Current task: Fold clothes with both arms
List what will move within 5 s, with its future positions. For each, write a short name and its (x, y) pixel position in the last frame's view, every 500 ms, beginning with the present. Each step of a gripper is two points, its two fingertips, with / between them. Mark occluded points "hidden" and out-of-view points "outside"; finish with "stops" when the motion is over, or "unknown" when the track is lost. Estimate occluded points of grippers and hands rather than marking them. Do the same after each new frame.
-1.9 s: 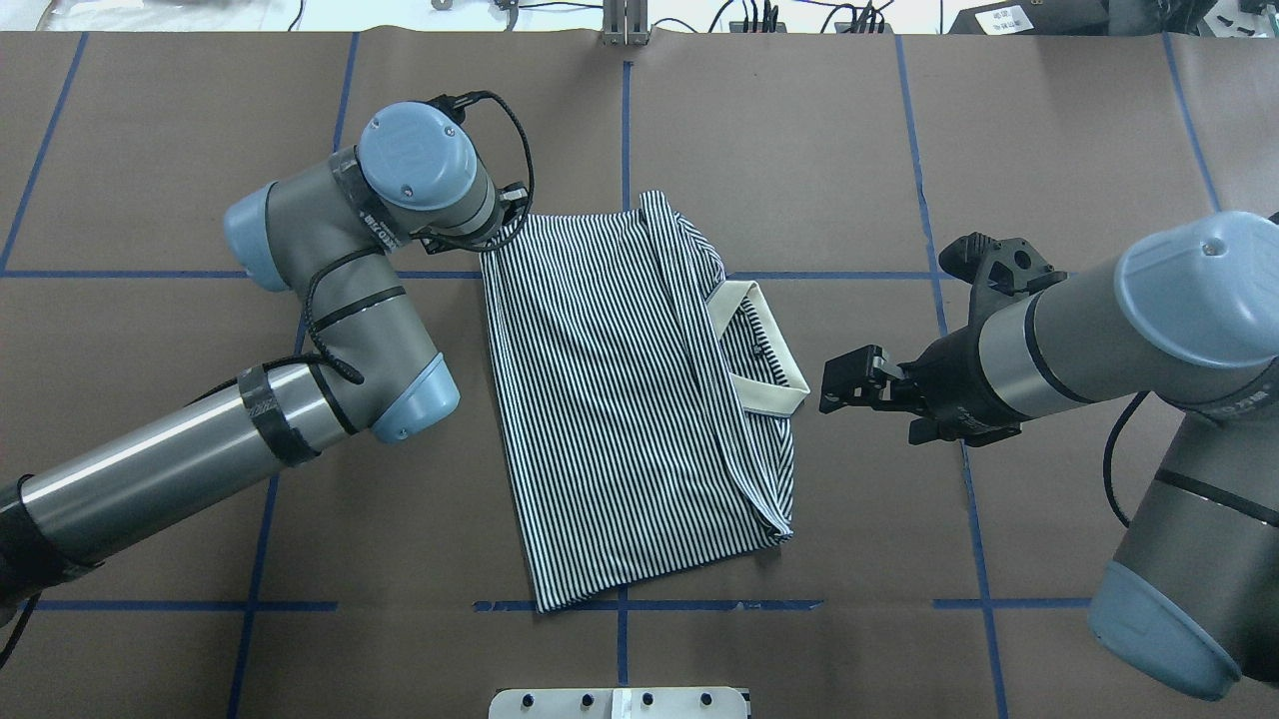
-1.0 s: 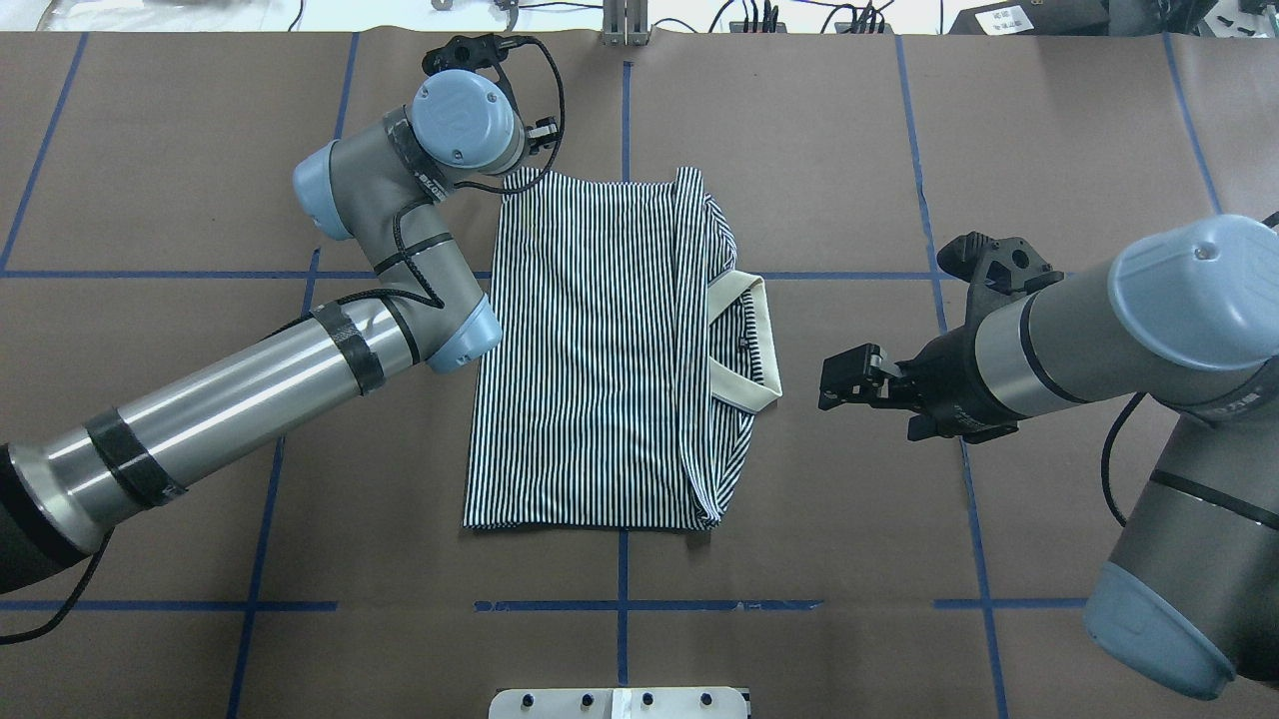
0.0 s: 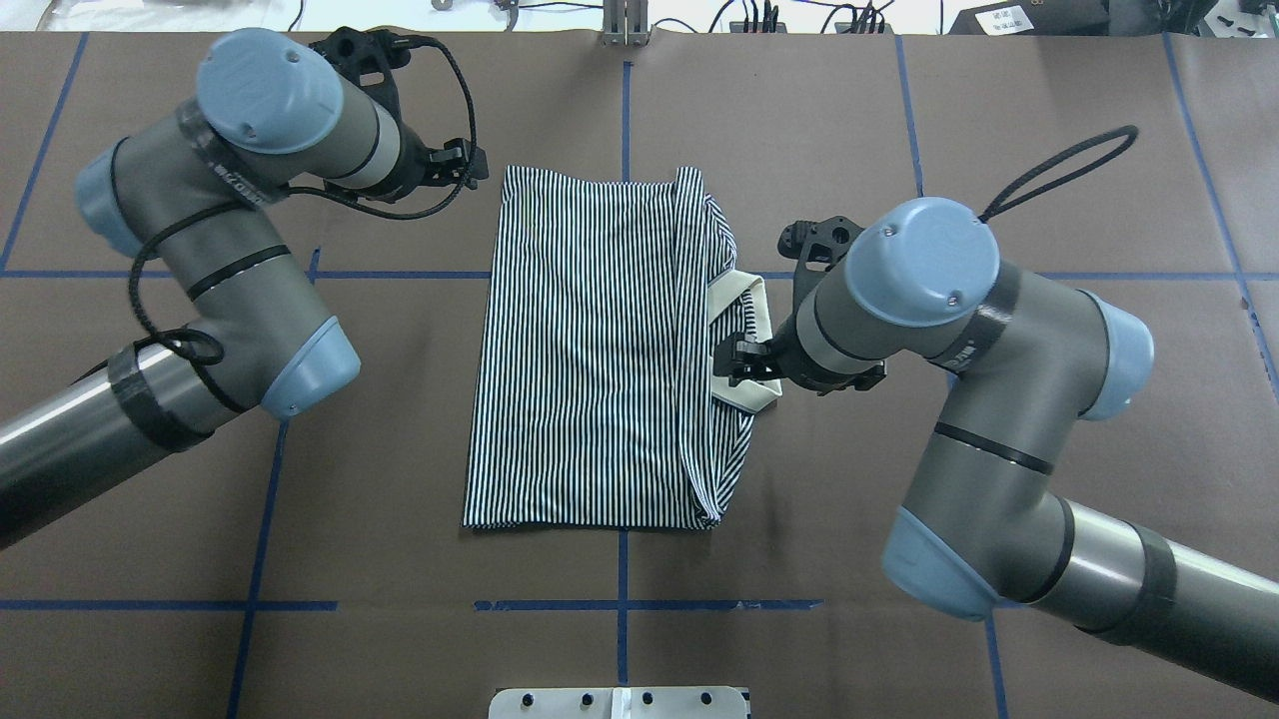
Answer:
robot's left gripper: (395, 195)/(471, 183) (363, 243)/(447, 231) (361, 250)/(445, 239) stops
robot's right gripper: (734, 380)/(814, 387) (665, 429)/(742, 424) (666, 458)/(740, 446) (679, 469)/(753, 455) (683, 476)/(756, 461) (697, 479)/(770, 463) (738, 479)/(812, 462) (767, 446)/(843, 426) (701, 397)/(773, 375) stops

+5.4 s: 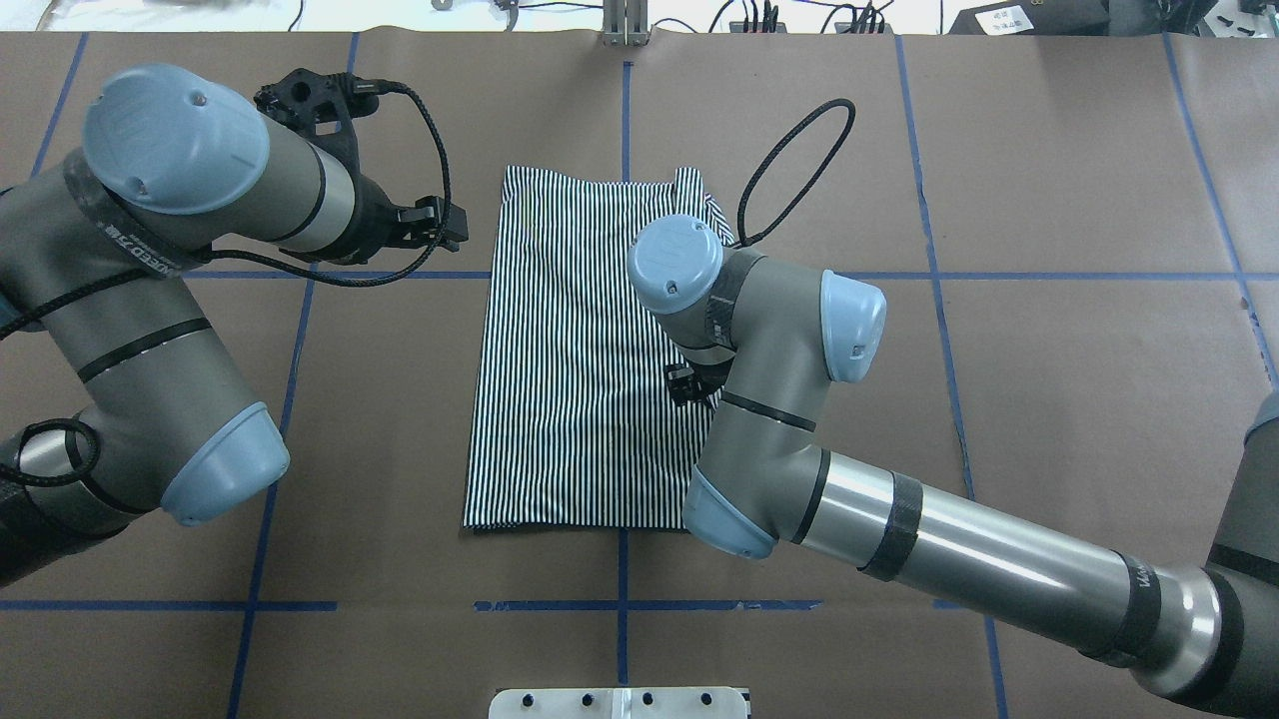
robot's left gripper: (368, 252)/(452, 241) (372, 251)/(456, 240) (372, 248)/(456, 237) (353, 231)/(438, 225) (341, 221)/(427, 215) (341, 221)/(426, 216) (343, 224)/(428, 218) (344, 221)/(429, 215) (377, 298)/(459, 273) (446, 481)/(520, 440) (441, 522)/(509, 481)
robot's right gripper: (711, 401)/(779, 377) (782, 360)/(851, 334) (748, 311)/(817, 283) (680, 263)/(746, 238) (684, 265)/(749, 240) (693, 281)/(757, 256) (731, 263)/(794, 236) (790, 220)/(855, 194) (753, 236)/(826, 229) (747, 313)/(825, 320) (738, 337)/(817, 345)

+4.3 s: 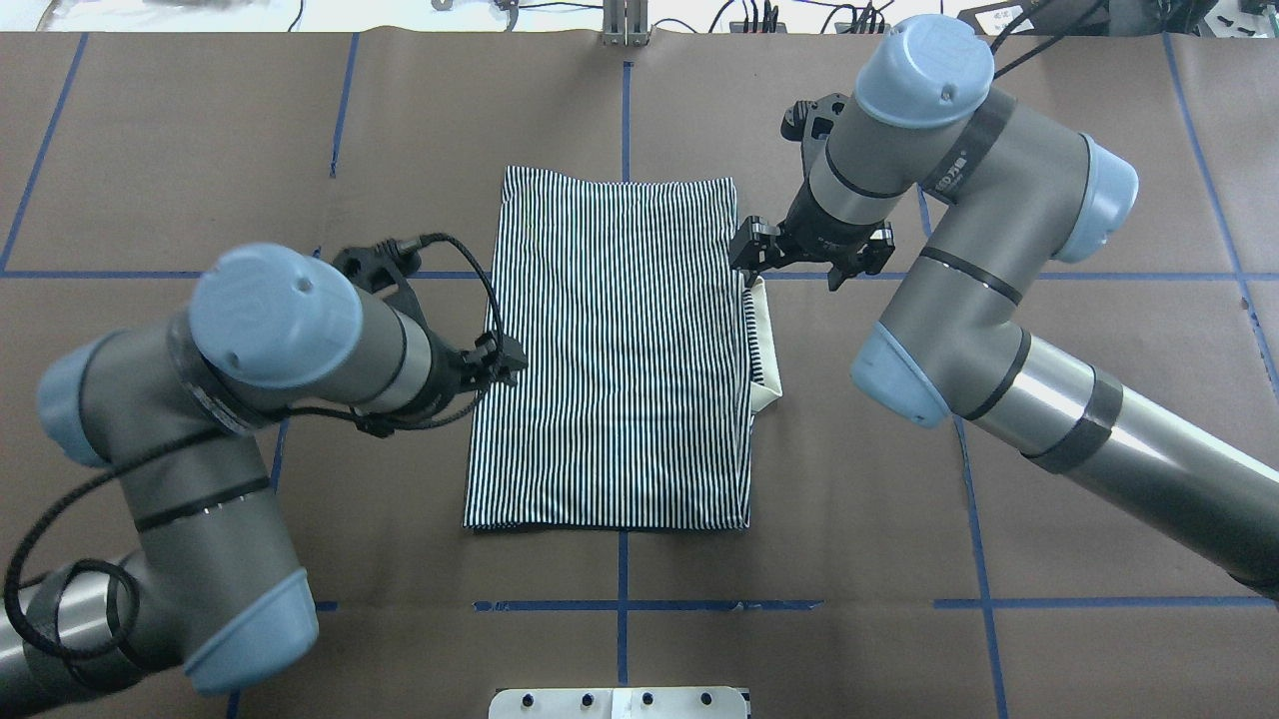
robot's left gripper: (430, 410)/(507, 374) (444, 517)/(515, 475) (442, 524)/(507, 484) (449, 529)/(508, 493) (451, 528)/(503, 496) (463, 522)/(492, 505) (478, 513)/(480, 512) stops
robot's right gripper: (748, 282)/(825, 284) (742, 331)/(822, 339) (735, 341)/(815, 349) (736, 343)/(816, 350) (736, 343)/(816, 351) (737, 343)/(816, 351) (737, 344)/(817, 351) (734, 349)/(815, 363) (695, 401)/(771, 436) (659, 435)/(721, 486) (649, 460)/(706, 511)

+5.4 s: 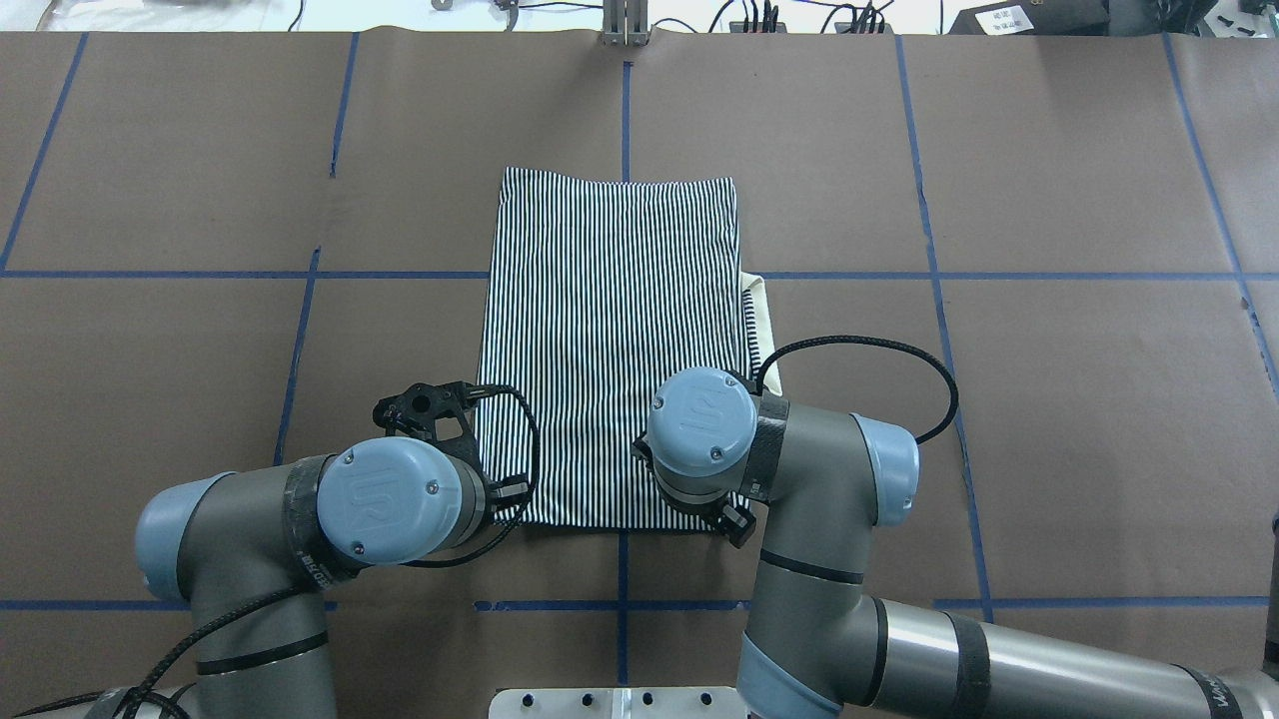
robot's right gripper: (663, 476)/(719, 526) (668, 479)/(723, 528) (670, 484)/(711, 520) (670, 484)/(700, 511) (678, 490)/(680, 492) (678, 488)/(681, 491) (666, 473)/(707, 508) (666, 469)/(720, 517) (676, 483)/(703, 507) (680, 491)/(685, 495) (677, 491)/(682, 495)

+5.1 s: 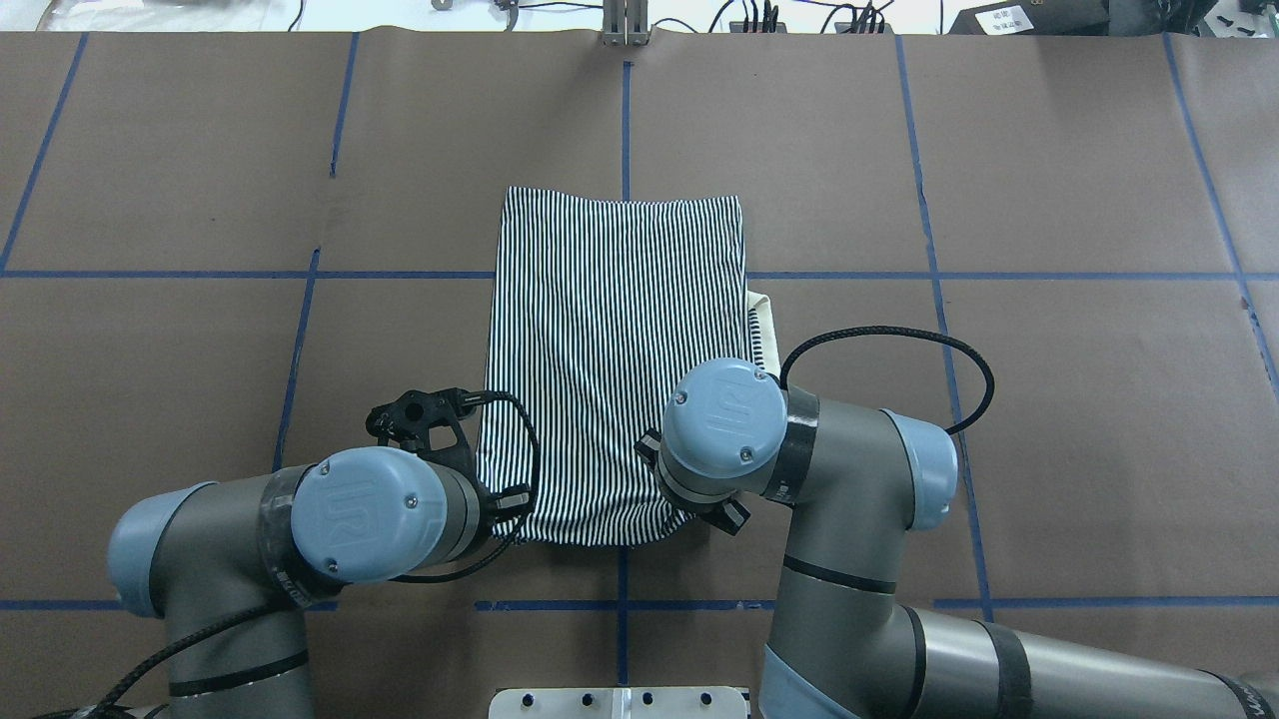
striped shirt with cream collar: (624, 369) (622, 371) (621, 372) (620, 373) (619, 359) (618, 342) (618, 328) stops
robot's left gripper: (484, 514)/(486, 513) (477, 594)/(479, 594) (488, 552)/(489, 552) (489, 451)/(490, 450) (492, 412)/(493, 411) (468, 263)/(479, 257) (409, 205)/(467, 180) (394, 219)/(462, 192) (396, 244)/(465, 219) (427, 279)/(490, 257) (451, 273)/(492, 259)
robot's right gripper: (679, 495)/(684, 499) (685, 541)/(690, 545) (683, 512)/(688, 516) (665, 424)/(671, 428) (664, 375)/(669, 379) (655, 263)/(661, 268) (668, 178)/(722, 210) (668, 179)/(735, 206) (710, 180)/(781, 198) (776, 150)/(849, 172) (801, 149)/(874, 170)

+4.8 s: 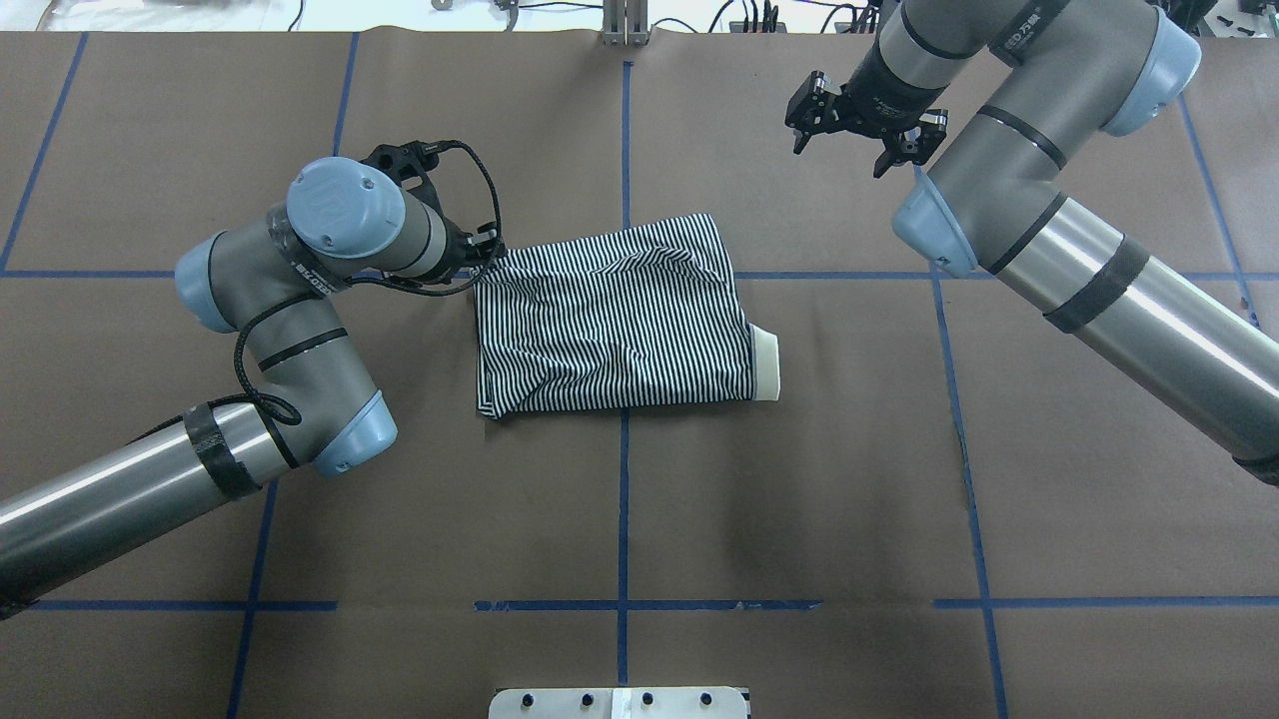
robot's left gripper: (446, 276)/(493, 259) (462, 268)/(490, 259) (481, 265)/(481, 265) (478, 239)/(479, 239) (461, 214)/(462, 214) (415, 190)/(470, 175) (268, 129)/(342, 123) outside/(63, 151) outside outside outside
robot's right gripper: (798, 149)/(871, 170) (804, 149)/(877, 171) (811, 154)/(883, 176) (814, 157)/(887, 178) (817, 158)/(889, 179) (842, 134)/(916, 154) (999, 105)/(1073, 115) (1246, 169)/outside outside outside outside

